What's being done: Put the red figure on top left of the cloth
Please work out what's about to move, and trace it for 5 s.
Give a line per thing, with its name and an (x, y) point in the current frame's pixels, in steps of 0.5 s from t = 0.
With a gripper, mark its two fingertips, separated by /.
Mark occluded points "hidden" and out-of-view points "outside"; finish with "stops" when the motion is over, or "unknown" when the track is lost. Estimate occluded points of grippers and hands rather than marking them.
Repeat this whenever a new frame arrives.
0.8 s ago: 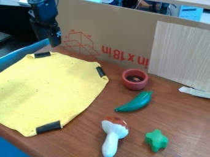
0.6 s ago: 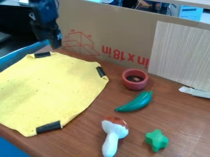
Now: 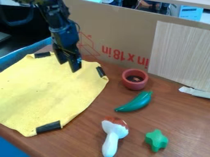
small red bowl: (135, 79) (135, 79) (135, 79) (135, 79) (135, 79) (135, 80) (119, 72) (99, 63) (74, 58) (51, 55) (44, 57)
black robot gripper: (63, 63)/(75, 71) (80, 59)/(94, 66) (97, 58)/(112, 65) (114, 64)/(129, 71) (120, 70)/(134, 78) (122, 75)/(131, 80) (106, 69)/(114, 73) (87, 61)/(93, 64) (61, 56)/(68, 58) (38, 53)/(44, 55) (35, 53)/(43, 55)

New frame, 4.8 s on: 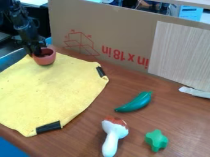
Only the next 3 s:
black robot gripper: (31, 56)/(38, 56) (40, 49)/(50, 53) (49, 42)/(62, 49) (53, 40)/(67, 48) stops

